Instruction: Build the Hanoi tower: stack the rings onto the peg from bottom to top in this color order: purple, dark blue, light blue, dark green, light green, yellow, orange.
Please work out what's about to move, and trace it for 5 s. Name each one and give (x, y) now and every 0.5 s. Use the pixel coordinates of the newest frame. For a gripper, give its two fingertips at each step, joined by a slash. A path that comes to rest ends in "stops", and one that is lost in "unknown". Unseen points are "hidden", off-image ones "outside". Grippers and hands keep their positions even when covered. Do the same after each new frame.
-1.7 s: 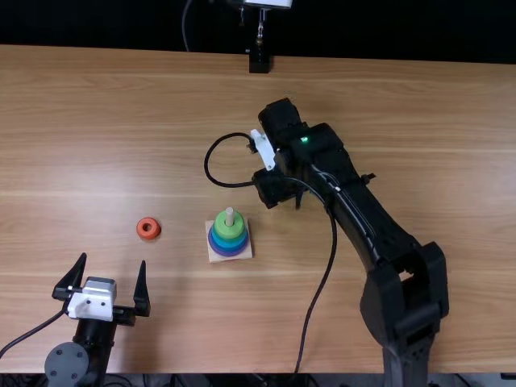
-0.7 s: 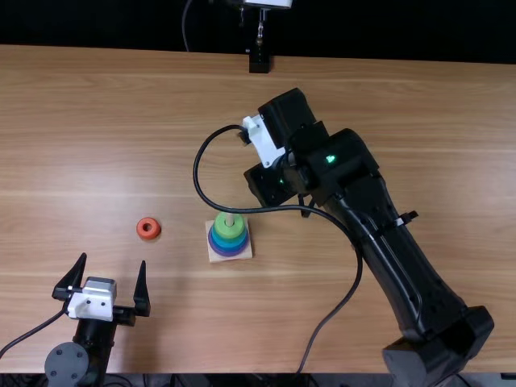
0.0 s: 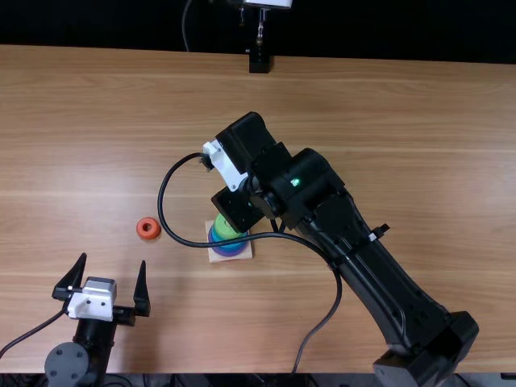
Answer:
robot's right gripper: (220, 208)/(241, 189) (217, 211)/(238, 192) (217, 218)/(238, 199) (217, 221)/(240, 200) (202, 214)/(236, 183) (282, 96)/(345, 72) (395, 149)/(463, 145) (391, 245)/(450, 247) (378, 260)/(433, 260) stops

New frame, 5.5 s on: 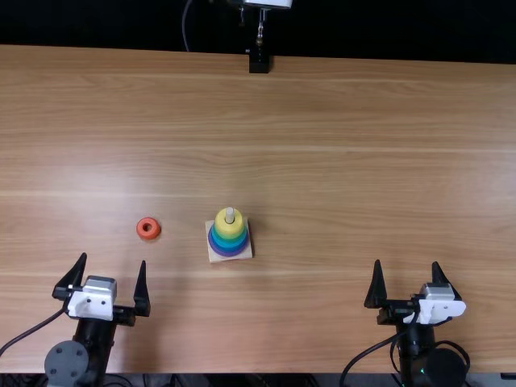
robot's left gripper: (87, 253)/(143, 261) (75, 220)/(137, 228) (80, 211)/(140, 222) (73, 211)/(132, 220) (80, 189)/(134, 197) (98, 197)/(149, 194) (121, 216)/(168, 214) (123, 221)/(169, 226) (124, 221)/(169, 228) (139, 223)/(162, 227) (136, 218)/(159, 222)

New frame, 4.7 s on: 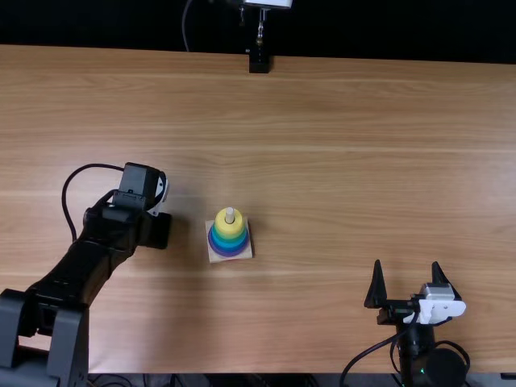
robot's left gripper: (139, 226)/(161, 230) (140, 216)/(164, 221) (169, 202)/(194, 211) (195, 190)/(221, 198) (209, 197)/(235, 204) (214, 199)/(240, 206) (220, 202)/(245, 210) (212, 205)/(250, 217) (178, 138)/(232, 145) (84, 181)/(143, 181) (77, 246)/(130, 247)

